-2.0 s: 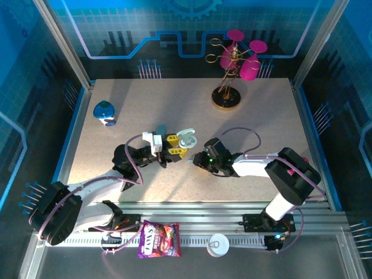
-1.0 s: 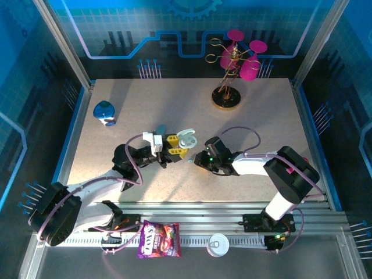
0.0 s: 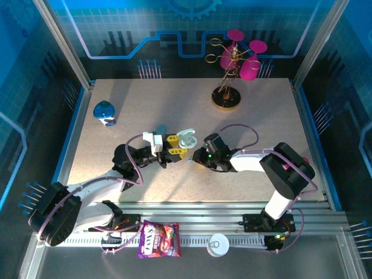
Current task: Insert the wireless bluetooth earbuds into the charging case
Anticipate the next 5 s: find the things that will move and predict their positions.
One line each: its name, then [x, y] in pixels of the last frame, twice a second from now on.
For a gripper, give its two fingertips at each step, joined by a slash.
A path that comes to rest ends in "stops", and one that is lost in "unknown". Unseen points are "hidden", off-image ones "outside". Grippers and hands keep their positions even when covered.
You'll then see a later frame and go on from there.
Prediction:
robot's right gripper: [195, 157]/[199, 159] [193, 157]/[197, 159] [193, 157]/[196, 158] [198, 155]/[200, 156] [214, 149]/[217, 150] [211, 145]/[215, 145] [200, 137]/[204, 136] [198, 138]/[201, 137] [197, 140]/[201, 139] [195, 139]/[204, 137] [198, 132]/[210, 130]

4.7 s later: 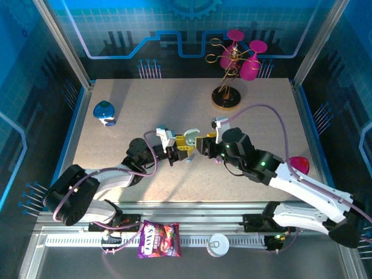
mint green charging case: [192, 138] [193, 143] [194, 144] [194, 142] [196, 141] [199, 139] [212, 138] [220, 131] [221, 126] stops
robot's left gripper: [191, 140]/[193, 146] [192, 145]/[194, 151] [192, 143]/[193, 150] [192, 141]/[193, 147] [193, 140]/[194, 146] [191, 137]/[194, 147] [183, 135]/[192, 156] [181, 141]/[192, 160] [175, 137]/[188, 153] [153, 136]/[171, 144] [151, 142]/[166, 150]
robot's right gripper: [198, 138]/[208, 135] [198, 131]/[210, 130] [198, 137]/[210, 136] [199, 141]/[205, 145] [196, 141]/[198, 145] [197, 141]/[197, 142] [217, 137]/[219, 139] [222, 130]/[225, 132] [220, 123]/[225, 128] [222, 124]/[235, 128] [210, 144]/[224, 139]

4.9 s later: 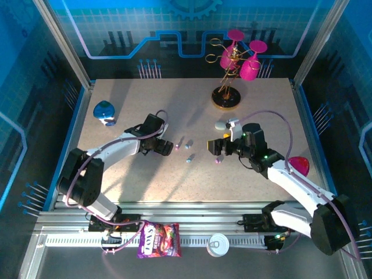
purple charging case: hidden hidden hidden [184, 144] [192, 148] [198, 152] [200, 150] [204, 142] [201, 138] stops
robot's left gripper: [151, 141]/[167, 148] [149, 150]/[160, 156] [151, 151]/[157, 154] [165, 143]/[170, 147] [192, 147]/[195, 153] [196, 151]/[198, 157] [194, 143]/[200, 160] [194, 132]/[199, 150] [199, 132]/[203, 149] stops
robot's right gripper: [209, 142]/[224, 136] [211, 147]/[225, 141] [211, 147]/[225, 141] [214, 147]/[228, 145] [207, 148]/[216, 150] [202, 152]/[206, 153] [203, 148]/[205, 149] [209, 143]/[210, 144] [206, 139]/[205, 140] stops

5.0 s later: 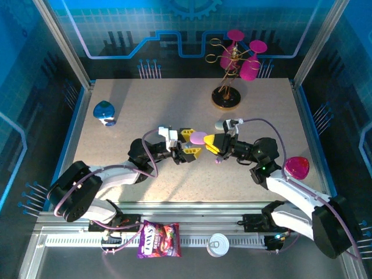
purple charging case: [199, 138] [198, 139] [198, 139] [198, 141] [199, 143] [199, 148] [197, 150] [197, 151] [193, 143] [187, 137] [182, 136]
robot's left gripper: [200, 135]/[202, 148] [200, 136]/[202, 146] [200, 136]/[202, 147] [200, 138]/[201, 146] [200, 140]/[201, 148] [200, 147]/[200, 154] [200, 149]/[199, 156] [200, 151]/[199, 159] [196, 144]/[196, 152] [187, 136]/[189, 143] [183, 136]/[185, 144]
robot's right gripper: [205, 139]/[204, 141] [205, 140]/[204, 142] [204, 140]/[203, 142] [204, 140]/[203, 142] [210, 142]/[210, 142] [202, 158]/[213, 140] [202, 155]/[214, 138] [205, 147]/[219, 132] [208, 149]/[223, 133] [220, 147]/[237, 144] [219, 160]/[235, 156]

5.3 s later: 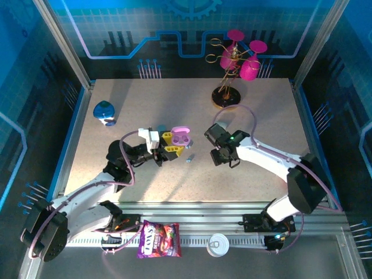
purple earbud: hidden hidden [218, 161] [218, 161] [217, 160] [215, 158] [210, 154] [207, 148] [208, 148] [209, 146] [203, 146]
robot's right gripper: [219, 159]/[230, 154] [215, 158]/[221, 155] [215, 161]/[218, 158] [215, 161]/[218, 159] [216, 161]/[218, 160] [214, 156]/[216, 157] [211, 149]/[211, 150] [207, 145]/[207, 146] stops

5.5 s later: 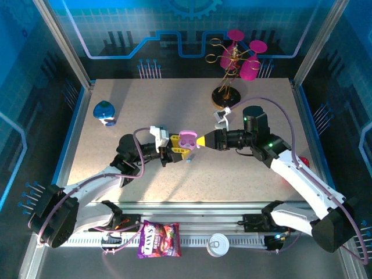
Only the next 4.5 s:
purple charging case: [187, 140] [187, 139] [187, 138] [187, 137] [187, 136] [188, 135] [187, 134] [179, 128] stops
purple earbud: [198, 145] [195, 143] [192, 141] [192, 141] [192, 140] [192, 139] [191, 138] [184, 130] stops
robot's left gripper: [188, 141]/[189, 149] [188, 142]/[189, 149] [188, 141]/[189, 147] [188, 140]/[190, 147] [189, 139]/[190, 145] [189, 138]/[190, 145] [188, 136]/[190, 143] [180, 129]/[183, 136] stops
robot's right gripper: [199, 142]/[199, 142] [194, 139]/[195, 139] [193, 138]/[194, 138] [192, 139]/[194, 139] [192, 137]/[193, 137] [193, 137]/[195, 136] [195, 137]/[200, 135] [200, 140]/[207, 140] [182, 142]/[188, 142] [172, 141]/[177, 141]

